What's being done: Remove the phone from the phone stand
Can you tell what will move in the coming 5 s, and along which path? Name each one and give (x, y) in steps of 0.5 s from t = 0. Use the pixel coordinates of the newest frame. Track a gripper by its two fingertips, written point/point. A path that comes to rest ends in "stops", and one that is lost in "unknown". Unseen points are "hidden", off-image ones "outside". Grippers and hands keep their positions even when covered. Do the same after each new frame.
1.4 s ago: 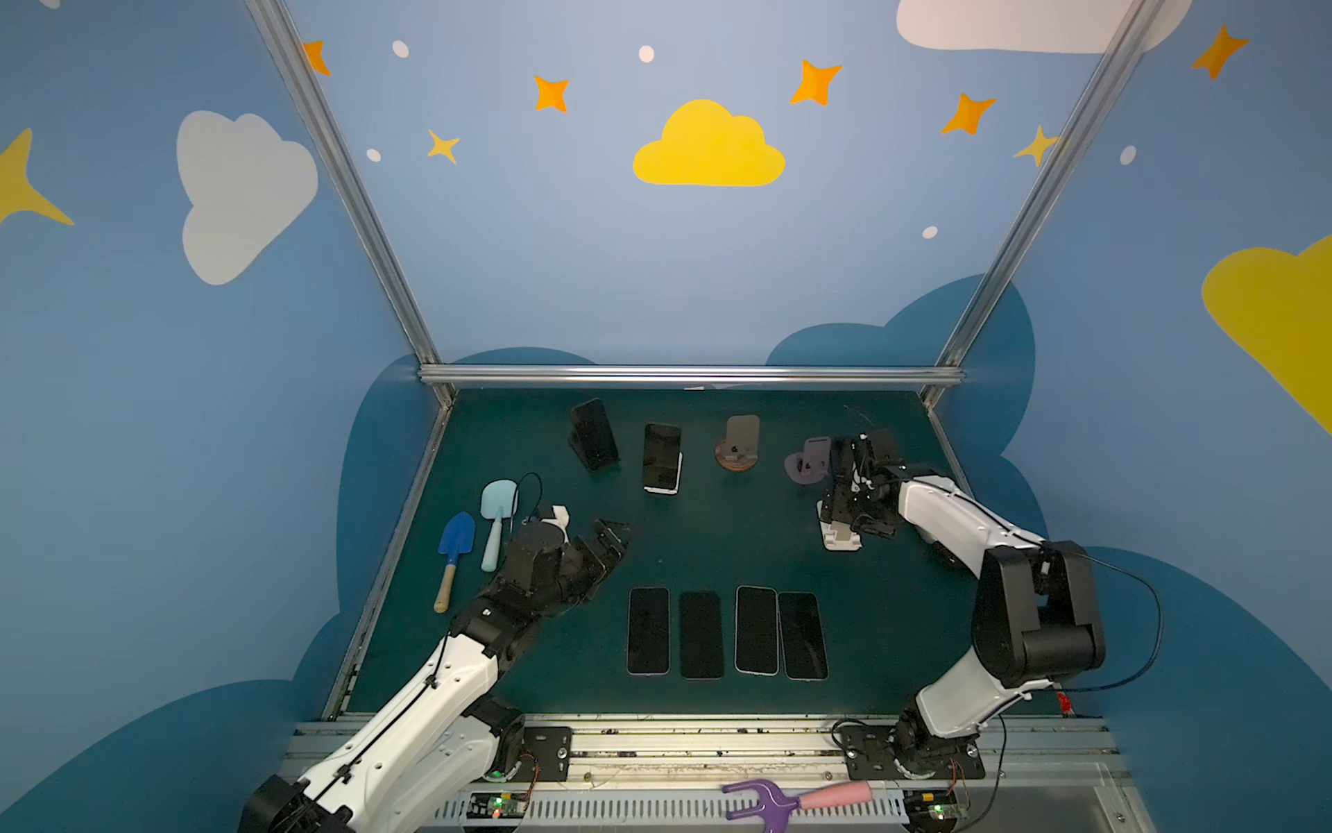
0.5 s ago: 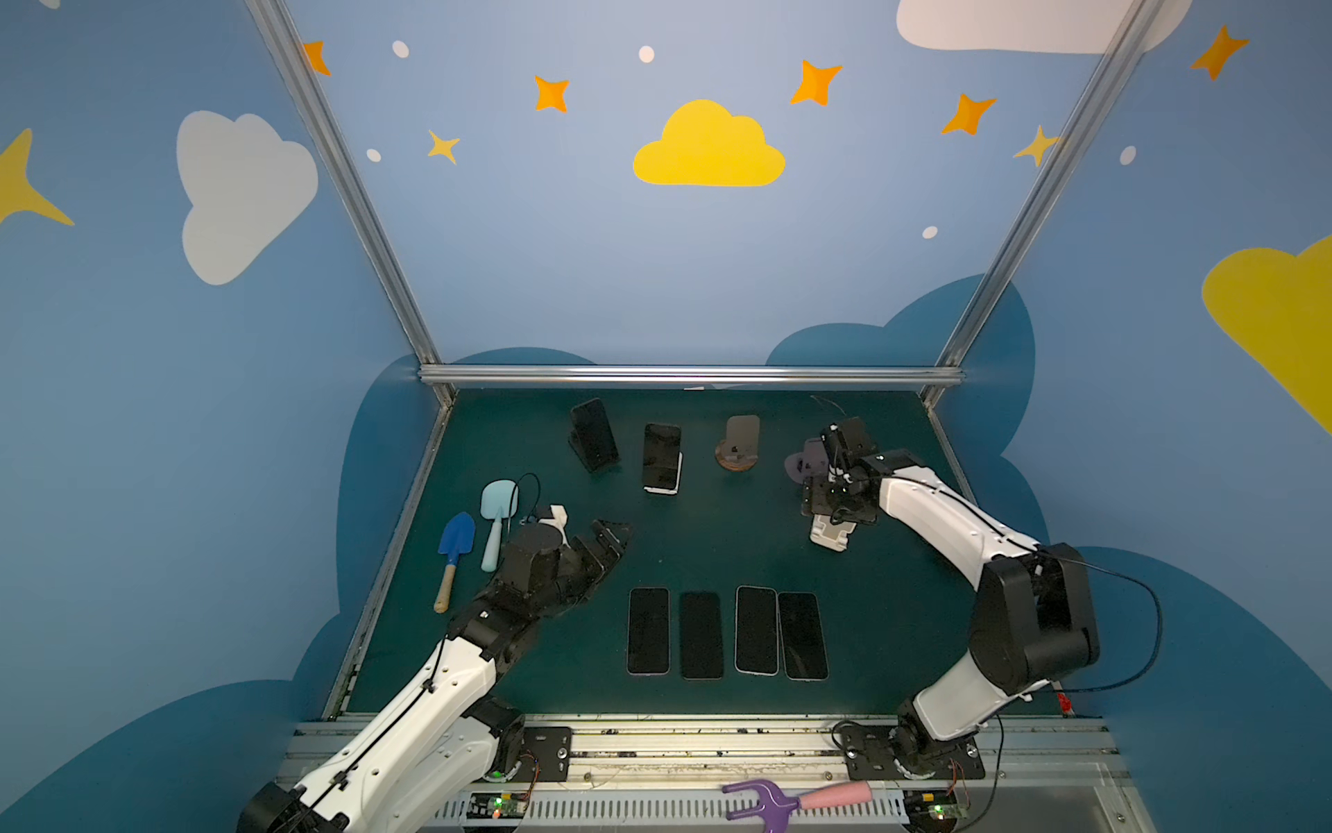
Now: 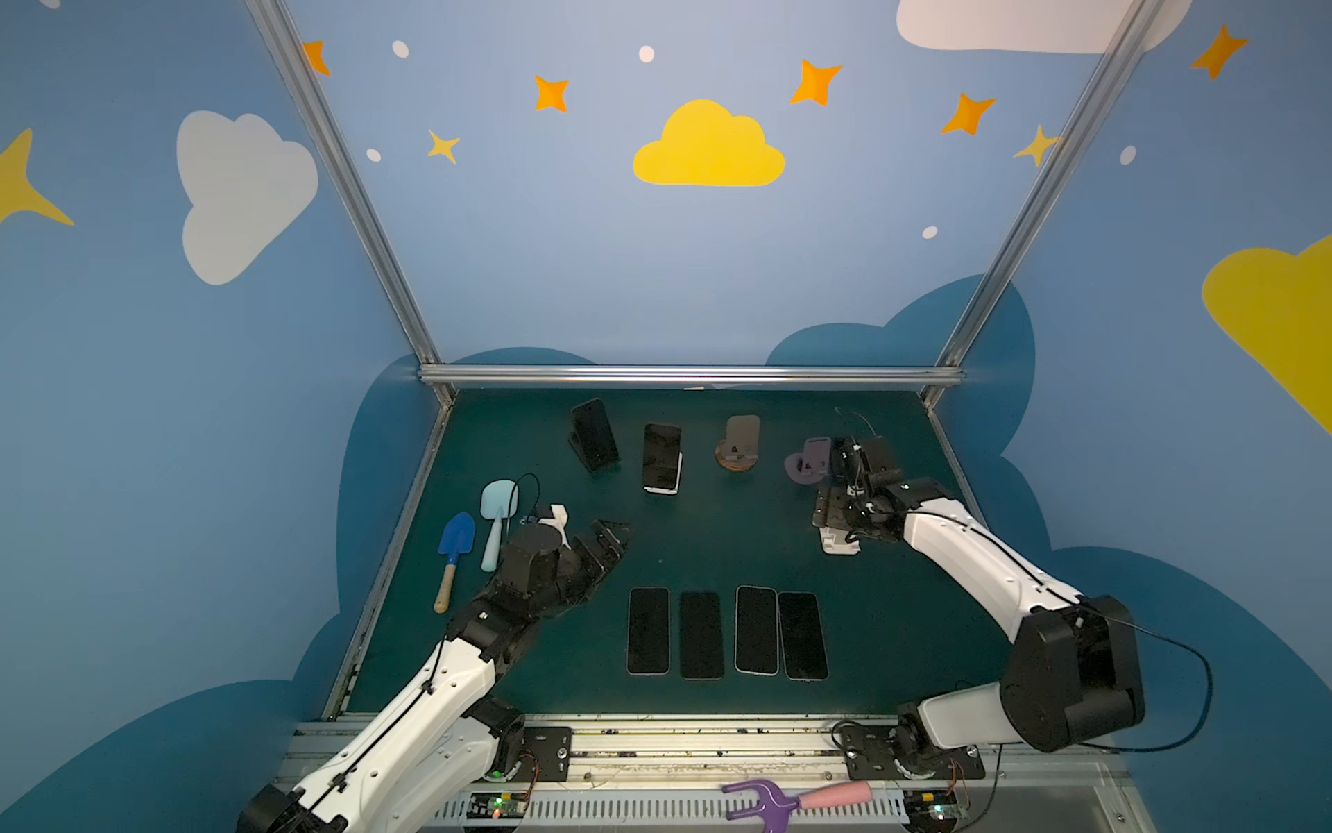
white phone stand: (839, 529) (835, 528) (832, 528) (828, 527) (777, 499) (763, 497) stops
left gripper: (604, 523)/(629, 539) (605, 522)/(630, 539) (606, 521)/(631, 538) (608, 521)/(633, 537) (603, 522)/(629, 537) (606, 513)/(634, 529) (643, 487)/(666, 508) (664, 451)/(696, 461) (665, 440)/(698, 447) (659, 444)/(694, 451) (654, 446)/(690, 452)
right gripper: (820, 514)/(843, 525) (820, 514)/(844, 523) (820, 513)/(844, 521) (820, 512)/(845, 519) (765, 483)/(790, 489) (748, 479)/(775, 483) (770, 462)/(770, 487) (780, 500)/(782, 531) stops

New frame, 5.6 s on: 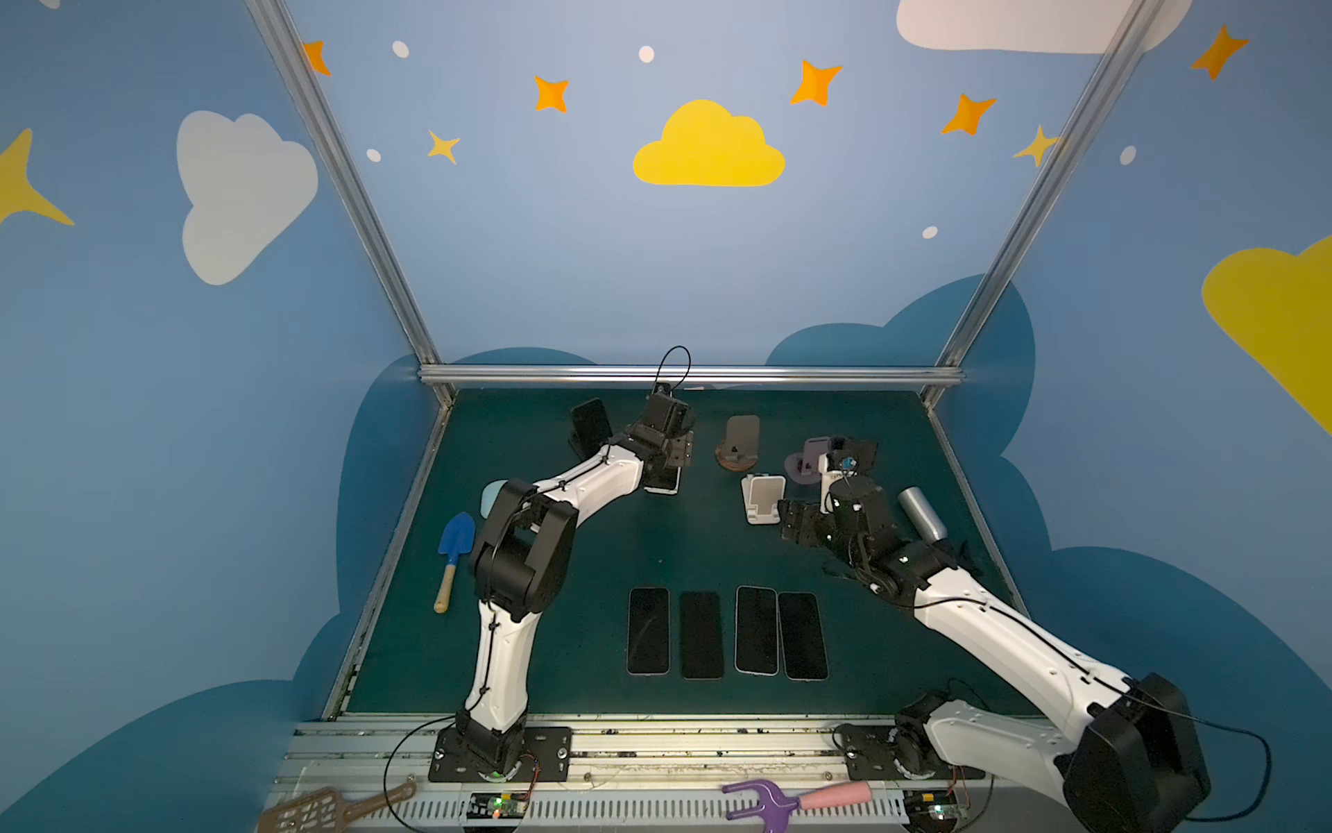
black smartphone: (662, 456) (662, 456) (663, 456) (661, 458) (654, 465) (647, 471) (622, 510) (604, 546) (594, 577) (594, 612) (599, 627)
left gripper: (649, 446)/(687, 452) (647, 448)/(685, 452) (647, 448)/(685, 452) (644, 451)/(682, 455) (638, 457)/(675, 462) (631, 464)/(668, 469) (606, 504)/(643, 510) (587, 539)/(624, 546) (578, 569)/(618, 574) (577, 599)/(619, 604) (582, 610)/(626, 614)
right gripper: (783, 504)/(785, 537) (782, 504)/(784, 537) (780, 505)/(782, 538) (774, 507)/(777, 540) (761, 511)/(770, 542) (749, 514)/(762, 544) (743, 514)/(758, 546) (741, 519)/(756, 548) (740, 519)/(755, 548) (729, 529)/(744, 556) (712, 543)/(730, 566)

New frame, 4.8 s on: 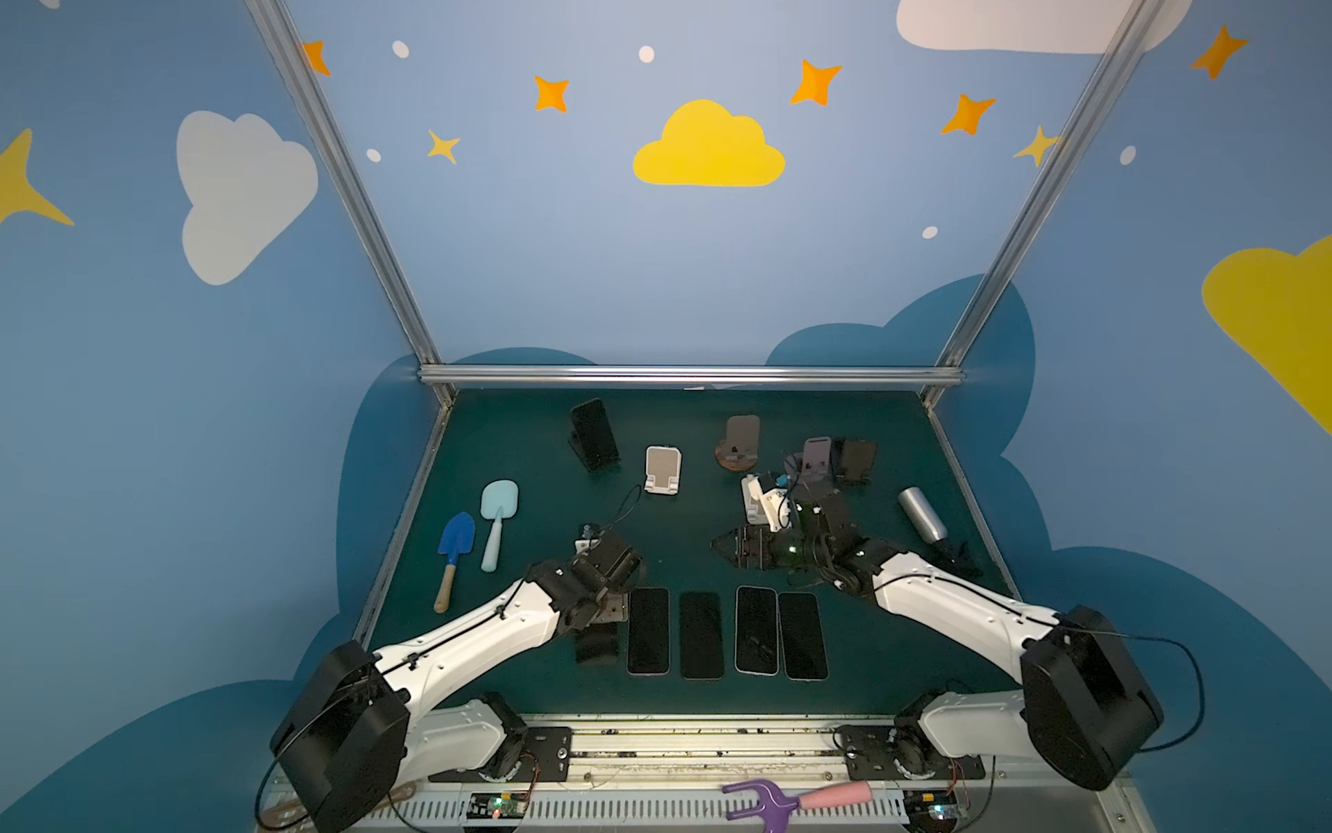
left gripper: (581, 608)/(624, 612) (584, 613)/(629, 616) (586, 616)/(633, 619) (585, 616)/(633, 619) (585, 614)/(635, 616) (587, 602)/(634, 605) (589, 590)/(633, 594) (585, 525)/(621, 535) (598, 461)/(631, 470) (607, 423)/(640, 430) (604, 421)/(637, 427)
right gripper: (714, 541)/(730, 564) (710, 546)/(728, 568) (708, 550)/(726, 571) (709, 550)/(726, 571) (708, 549)/(727, 570) (712, 546)/(730, 570) (716, 544)/(732, 569) (745, 538)/(755, 570) stops

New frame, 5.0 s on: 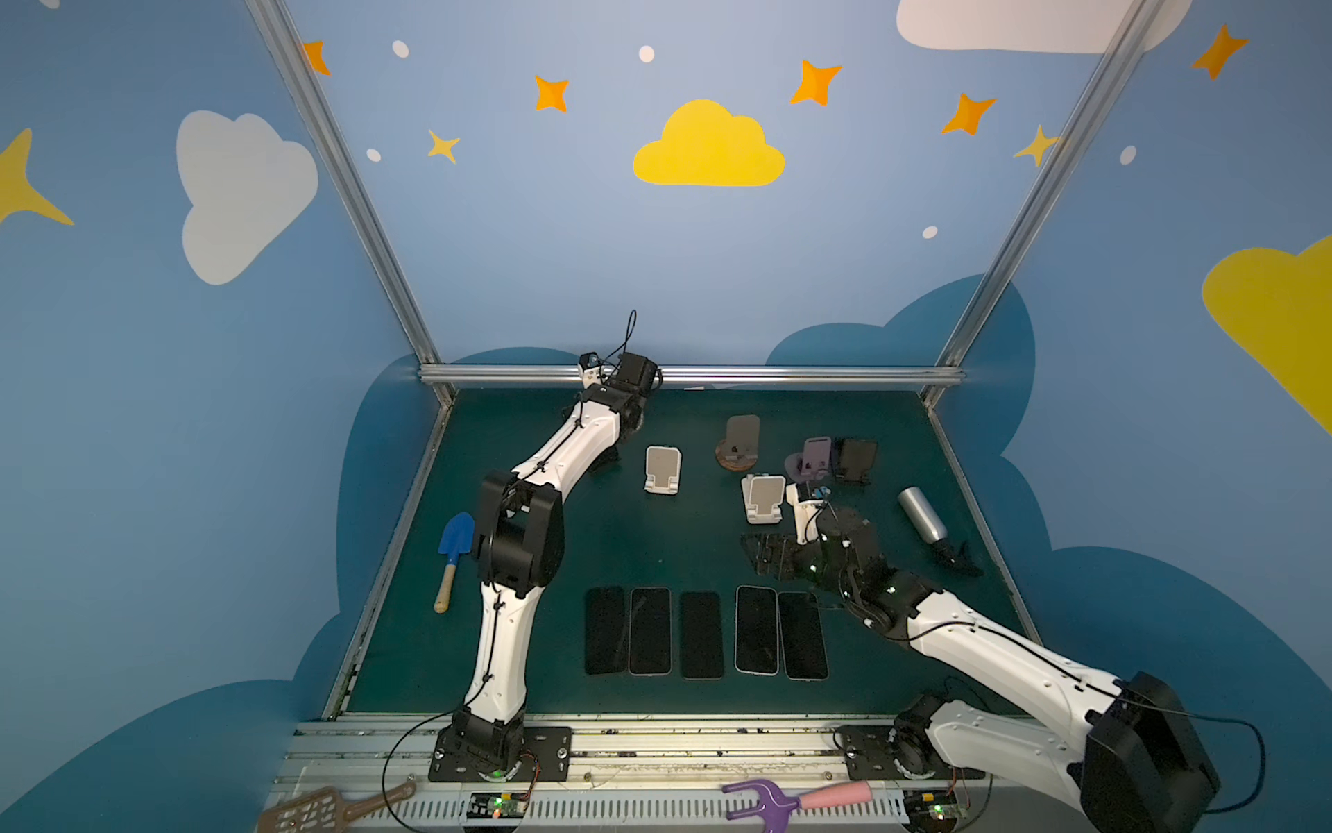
black smartphone: (593, 433) (593, 433) (593, 433) (595, 433) (595, 434) (595, 438) (597, 441) (600, 445) (610, 477) (624, 518) (632, 541)
left gripper: (604, 421)/(637, 427) (599, 425)/(633, 431) (595, 429)/(629, 435) (591, 429)/(626, 433) (588, 432)/(624, 434) (585, 435)/(621, 437) (584, 433)/(621, 434) (586, 432)/(624, 431) (596, 464)/(635, 463) (608, 501)/(647, 501) (615, 522)/(655, 523)

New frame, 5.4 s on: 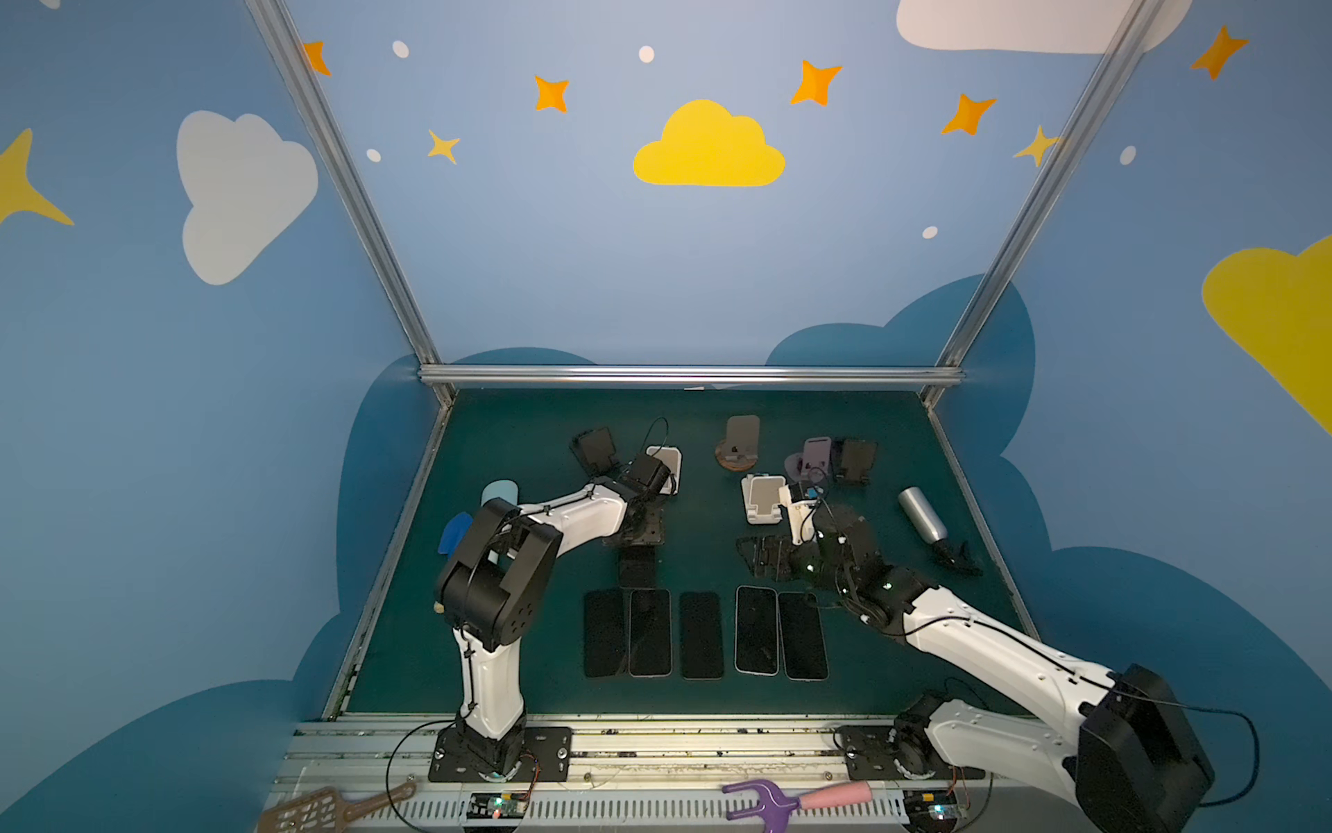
white phone stand: (662, 469) (662, 469) (662, 469) (662, 469) (662, 469) (662, 469) (662, 469) (665, 470) (687, 482) (713, 498) (715, 504)
left gripper: (620, 533)/(660, 535) (618, 532)/(661, 534) (615, 531)/(661, 533) (614, 529)/(663, 531) (630, 494)/(675, 496) (655, 448)/(692, 452) (656, 455)/(690, 459) (659, 459)/(687, 464) (681, 468)/(703, 474) (682, 464)/(708, 471) (623, 427)/(656, 435)

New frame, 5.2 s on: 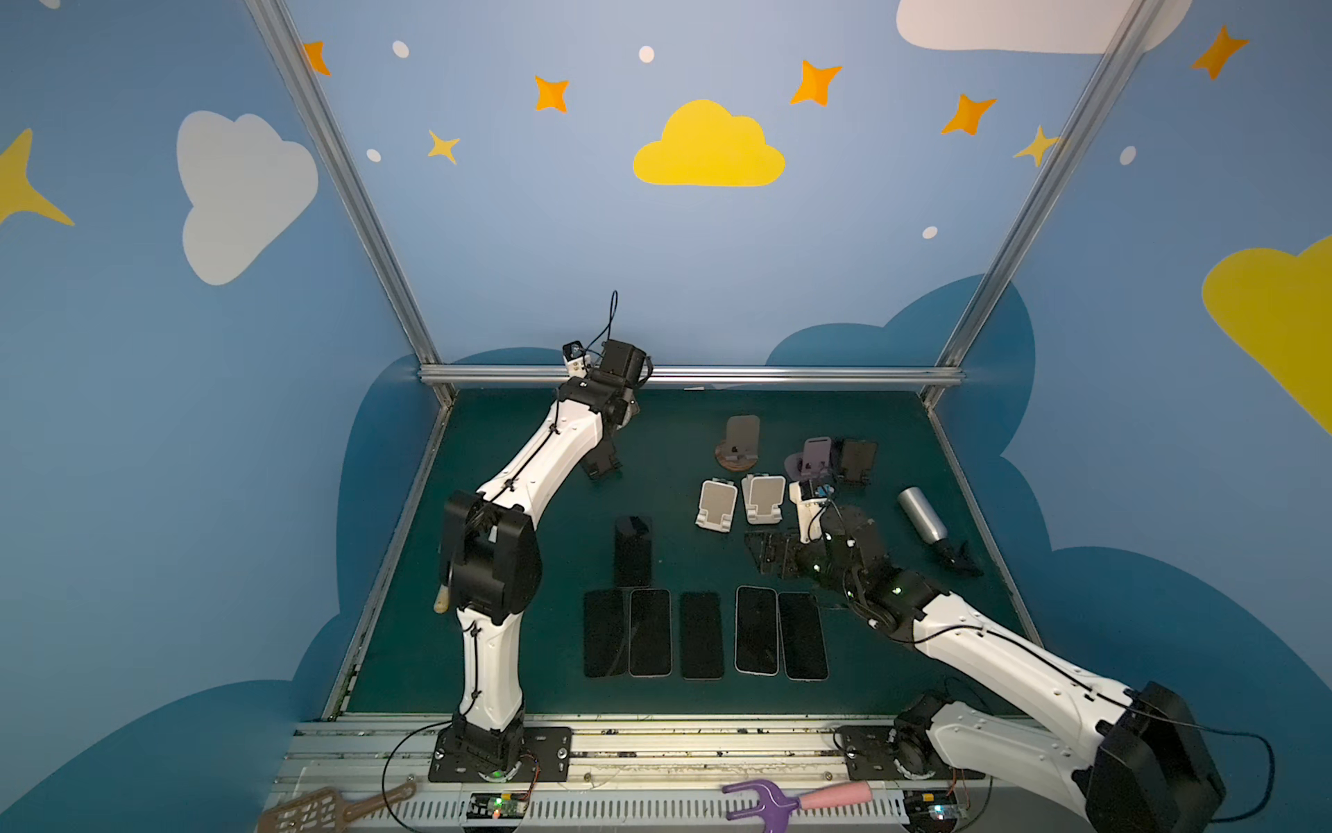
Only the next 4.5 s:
black phone stand: (595, 452) (595, 452) (595, 452) (635, 447) (674, 441) (689, 452) stops
left gripper: (599, 412)/(635, 421) (606, 427)/(635, 439) (599, 435)/(622, 448) (641, 435)/(664, 446) (683, 435)/(706, 444) (695, 446)/(718, 454) (693, 429)/(726, 435) (613, 449)/(656, 451) (456, 548)/(545, 525) (508, 522)/(551, 522)
right gripper: (749, 535)/(758, 566) (747, 535)/(756, 566) (743, 537)/(753, 569) (742, 538)/(752, 570) (741, 539)/(751, 571) (741, 539)/(751, 571) (760, 521)/(770, 554) (800, 504)/(804, 544) (820, 525)/(820, 552) (844, 510)/(841, 536)

